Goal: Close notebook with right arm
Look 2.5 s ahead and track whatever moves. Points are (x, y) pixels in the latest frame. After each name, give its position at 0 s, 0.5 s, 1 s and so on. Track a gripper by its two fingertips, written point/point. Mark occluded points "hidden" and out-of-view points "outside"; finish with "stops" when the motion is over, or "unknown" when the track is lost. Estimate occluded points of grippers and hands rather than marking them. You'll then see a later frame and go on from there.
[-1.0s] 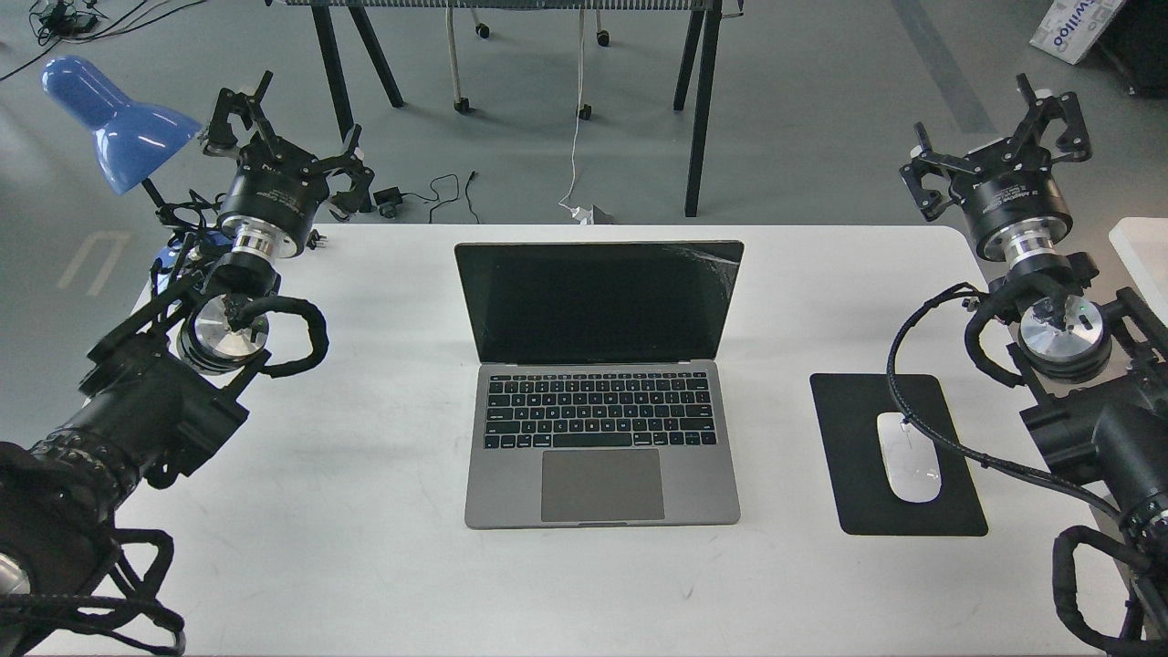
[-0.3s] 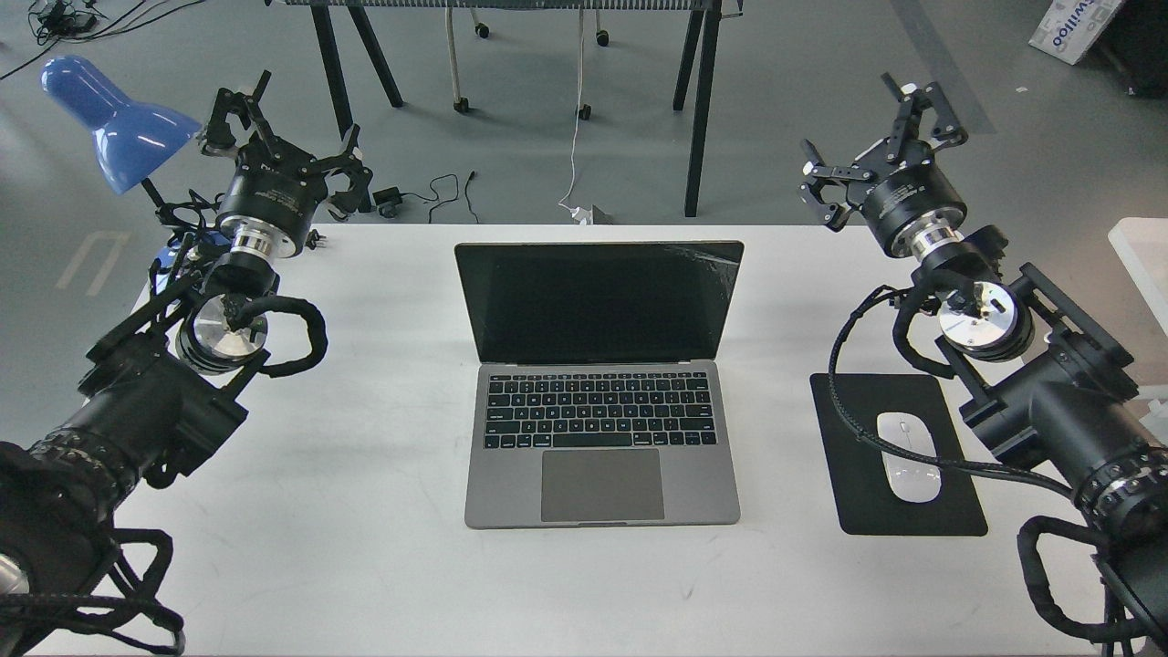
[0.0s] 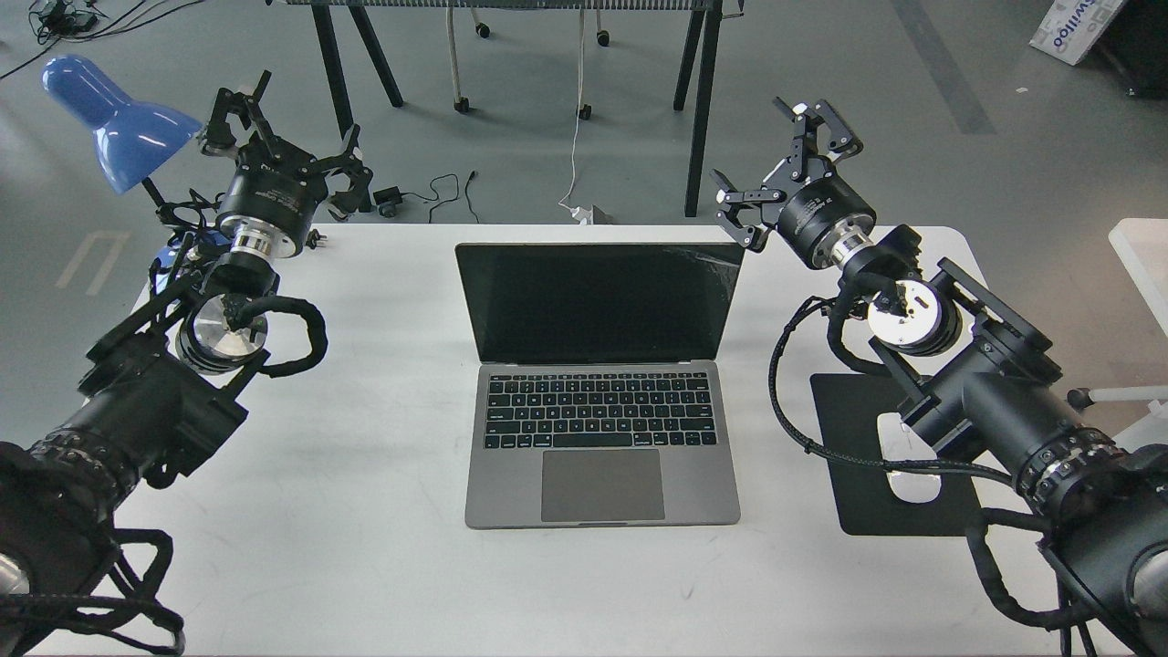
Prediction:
grey laptop: (600, 385) (602, 440) stops
robot's right gripper: (772, 105)/(714, 172) (709, 211)/(673, 285) (697, 338)/(684, 410) (685, 384)/(685, 454) (784, 155)/(740, 231) (1010, 25)/(910, 77)

